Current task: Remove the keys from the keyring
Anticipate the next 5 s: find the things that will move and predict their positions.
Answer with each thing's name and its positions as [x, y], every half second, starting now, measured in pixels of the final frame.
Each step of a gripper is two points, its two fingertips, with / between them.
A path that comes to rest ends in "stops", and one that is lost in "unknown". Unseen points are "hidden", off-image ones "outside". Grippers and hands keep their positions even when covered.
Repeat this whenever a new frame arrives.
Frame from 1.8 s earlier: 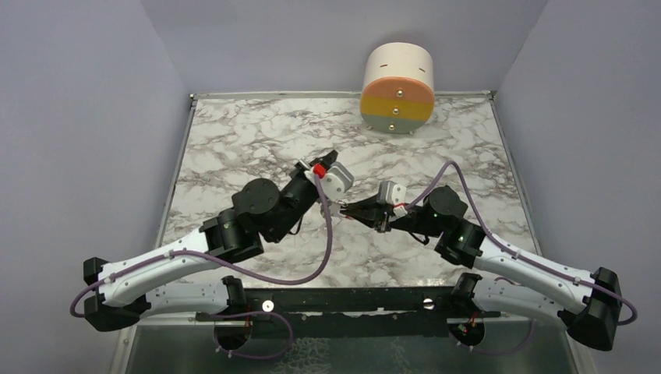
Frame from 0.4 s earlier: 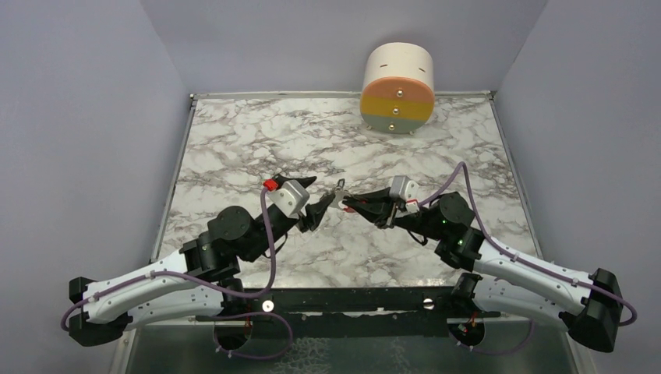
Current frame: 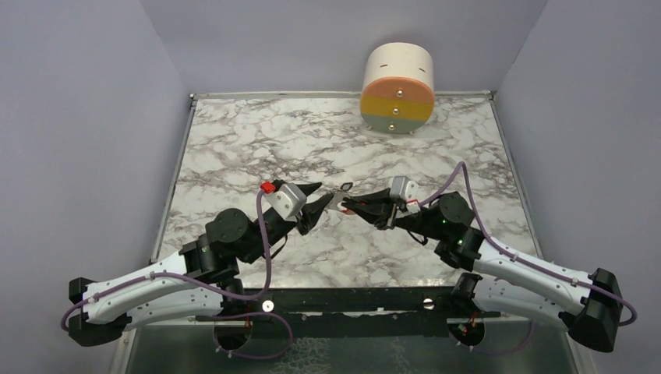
metal keyring holder with red handle and keys: [341, 201] [337, 205] [332, 209] [335, 208] [341, 204] [347, 201] [351, 199] [356, 192] stops
robot's left gripper: [323, 183]/[332, 193] [318, 185]/[331, 200] [326, 195]/[336, 210] [333, 204]/[336, 209] [334, 197]/[337, 202] [339, 200]/[342, 205] [331, 204]/[333, 208] [328, 205]/[328, 205] [320, 199]/[320, 199] [289, 169]/[290, 169] [287, 154]/[287, 154]
robot's right gripper: [342, 201]/[343, 199] [340, 204]/[341, 201] [333, 209]/[333, 207] [333, 209]/[333, 207] [333, 203]/[333, 200] [334, 203]/[338, 192] [352, 185]/[364, 168] [362, 171]/[364, 169] [357, 168]/[361, 164] [350, 143]/[354, 140] [329, 163]/[331, 161]

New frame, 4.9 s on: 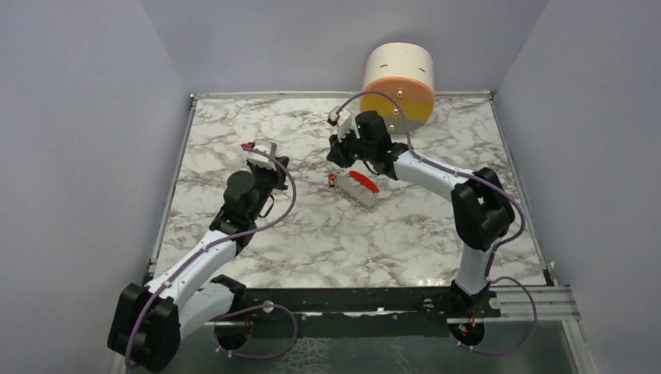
robot's right gripper: [328, 157]/[330, 155] [328, 167]/[329, 165] [330, 174]/[332, 173] [331, 181]/[334, 178] [331, 179]/[334, 176] [330, 170]/[332, 168] [329, 163]/[331, 161] [331, 170]/[333, 167] stops

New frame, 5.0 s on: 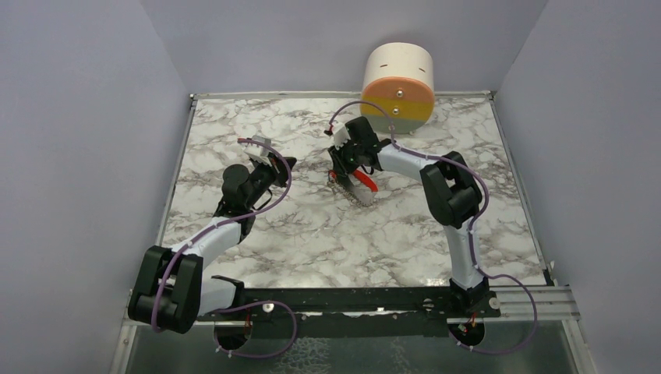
metal keyring holder with red handle and keys: [353, 186] [353, 188] [354, 187] [351, 183] [339, 173] [339, 167] [342, 162] [346, 166] [350, 172] [352, 178] [353, 184]
robot's left gripper: [295, 157]/[295, 158] [295, 158]/[295, 158] [298, 160]/[298, 160] [303, 158]/[303, 158] [316, 165]/[319, 167] [316, 168]/[322, 171] [308, 158]/[318, 163] [311, 136]/[322, 142] [317, 135]/[327, 144] [325, 150]/[333, 165] [339, 154]/[345, 170]
robot's right gripper: [334, 172]/[338, 168] [334, 174]/[334, 174] [335, 175]/[335, 174] [334, 163]/[334, 162] [334, 153]/[335, 153] [337, 144]/[338, 143] [345, 142]/[345, 142] [349, 147]/[349, 146] [354, 154]/[354, 153] [354, 158]/[355, 157] [354, 163]/[355, 162]

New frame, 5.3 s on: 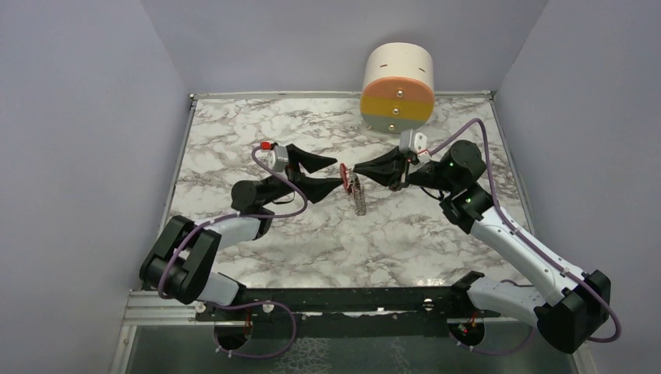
robot's left gripper: [337, 159]/[343, 178] [341, 163]/[346, 184] [339, 166]/[343, 182] [329, 179]/[330, 183] [336, 184]/[337, 185] [338, 193]/[338, 193] [346, 192]/[347, 193] [347, 186]/[348, 192] stops
robot's right gripper: [354, 167]/[355, 165] [354, 171]/[354, 169] [354, 174]/[354, 172] [354, 174]/[354, 173] [354, 176]/[354, 174] [354, 177]/[354, 175] [354, 178]/[354, 177] stops

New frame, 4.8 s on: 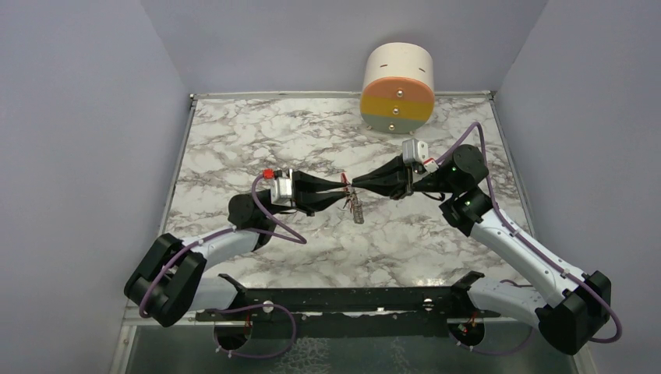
metal keyring holder with red handle and keys: [352, 197] [352, 198] [351, 199] [351, 200] [350, 202] [349, 203] [347, 204] [340, 205] [340, 205] [336, 209] [342, 215]
robot's left gripper: [349, 184]/[350, 191] [347, 190]/[347, 198] [349, 191]/[349, 199] [349, 192]/[349, 200] [349, 194]/[349, 197] [345, 192]/[345, 192] [341, 188]/[341, 188] [340, 184]/[340, 184] [340, 184]/[340, 184] [340, 189]/[340, 189] [341, 196]/[341, 196]

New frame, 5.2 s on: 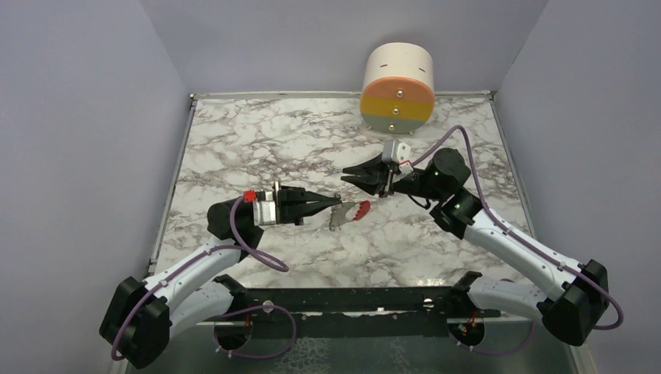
metal keyring holder with red handle and keys: [348, 213] [344, 231] [346, 231] [345, 221] [346, 224] [346, 222] [346, 228] [347, 223] [342, 219] stops
robot's right gripper: [341, 176]/[342, 170] [354, 177]/[355, 171] [358, 194]/[358, 192] [353, 205]/[353, 202] [351, 205]/[351, 202] [350, 206]/[350, 203] [349, 206]/[349, 203] [349, 205]/[349, 202] [352, 208]/[351, 205] [352, 213]/[351, 208] [358, 200]/[359, 189]

